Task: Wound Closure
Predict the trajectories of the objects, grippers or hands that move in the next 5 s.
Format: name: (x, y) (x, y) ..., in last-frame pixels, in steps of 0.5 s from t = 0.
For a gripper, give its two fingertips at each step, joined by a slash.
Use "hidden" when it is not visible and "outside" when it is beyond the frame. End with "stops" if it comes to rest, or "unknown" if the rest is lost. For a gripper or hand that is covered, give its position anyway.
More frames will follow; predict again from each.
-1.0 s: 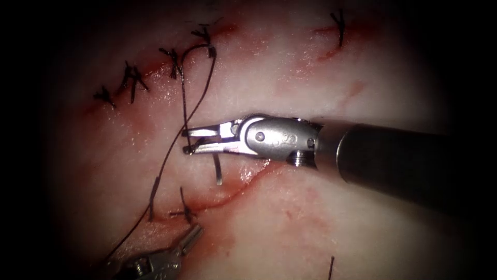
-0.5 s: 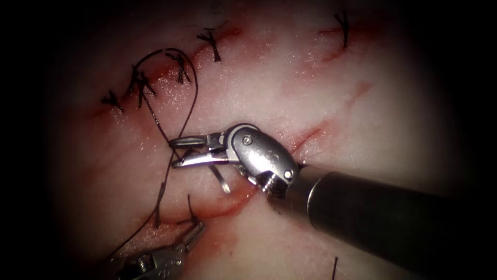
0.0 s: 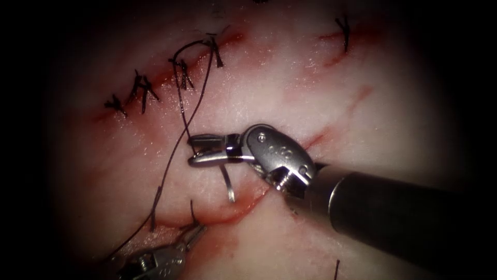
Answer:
curved suture needle: (217, 168) (207, 174) (197, 181) (193, 182) (183, 176) (179, 171) (178, 169) (177, 167) (176, 165) (174, 160) (173, 158)
black suture thread: (178, 126) (156, 148) (133, 171) (126, 169) (118, 186) (114, 186) (112, 183) (111, 181) (111, 178) (108, 170) (108, 167)
left gripper: (201, 226) (200, 226) (199, 226) (198, 227) (199, 222) (198, 219) (196, 219) (194, 219) (192, 219) (184, 211) (168, 178)
right gripper: (188, 141)/(189, 161) (194, 159)/(194, 174) (200, 177)/(199, 186) (203, 183)/(201, 190) (193, 154)/(196, 172) (196, 122)/(195, 148) (192, 132)/(194, 173) (184, 147)/(191, 191) (185, 158)/(192, 199) (225, 157)/(225, 208) (280, 137)/(279, 189)

